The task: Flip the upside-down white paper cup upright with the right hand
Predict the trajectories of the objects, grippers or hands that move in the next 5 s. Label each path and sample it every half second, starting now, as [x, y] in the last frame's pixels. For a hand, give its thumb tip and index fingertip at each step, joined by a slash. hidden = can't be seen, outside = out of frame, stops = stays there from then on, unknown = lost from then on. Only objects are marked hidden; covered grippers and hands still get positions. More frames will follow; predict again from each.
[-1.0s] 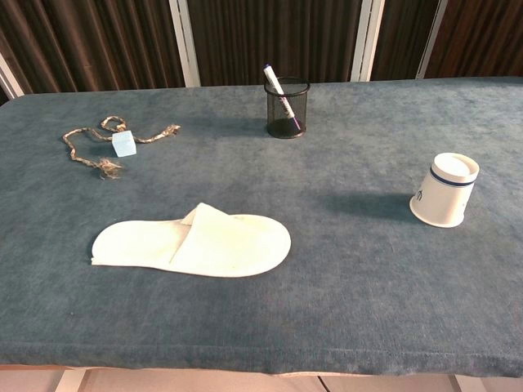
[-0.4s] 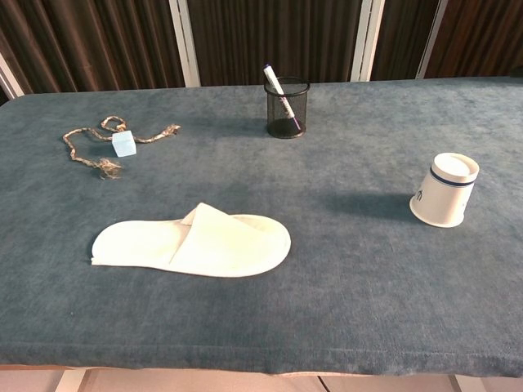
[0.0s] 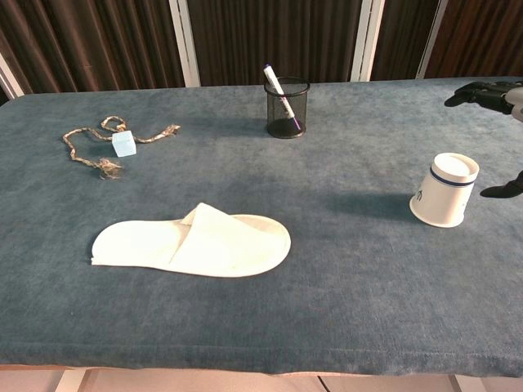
white paper cup with blue stripe: [444, 190] [442, 189] [432, 184] [417, 169] [398, 180] [424, 177] [437, 185] [431, 180] [427, 176] [430, 178] [431, 178]
right robot hand: [481, 194]/[445, 104] [458, 202]/[432, 142] [443, 198]/[426, 153] [427, 184]/[413, 140] [410, 195]/[396, 153] [438, 196]/[417, 154] [470, 218]/[433, 141] [469, 194]/[421, 112] [427, 203]/[378, 142] [436, 215]/[399, 167] [424, 204]/[403, 166]

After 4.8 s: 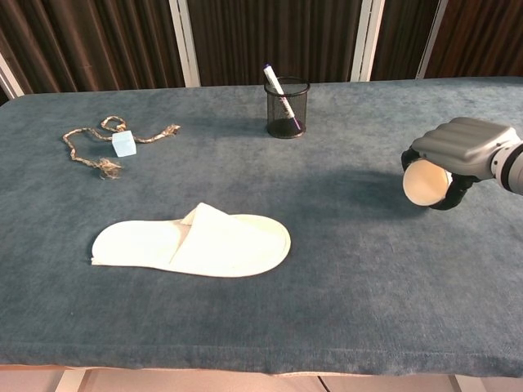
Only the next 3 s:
white paper cup with blue stripe: [434, 179] [427, 176] [413, 158] [427, 164] [439, 168] [445, 169] [445, 169]
right robot hand: [430, 206]/[405, 169] [415, 201]/[400, 163] [395, 169]/[394, 133] [411, 180]/[399, 128] [426, 188]/[408, 123] [450, 188]/[428, 107] [474, 185]/[446, 88]

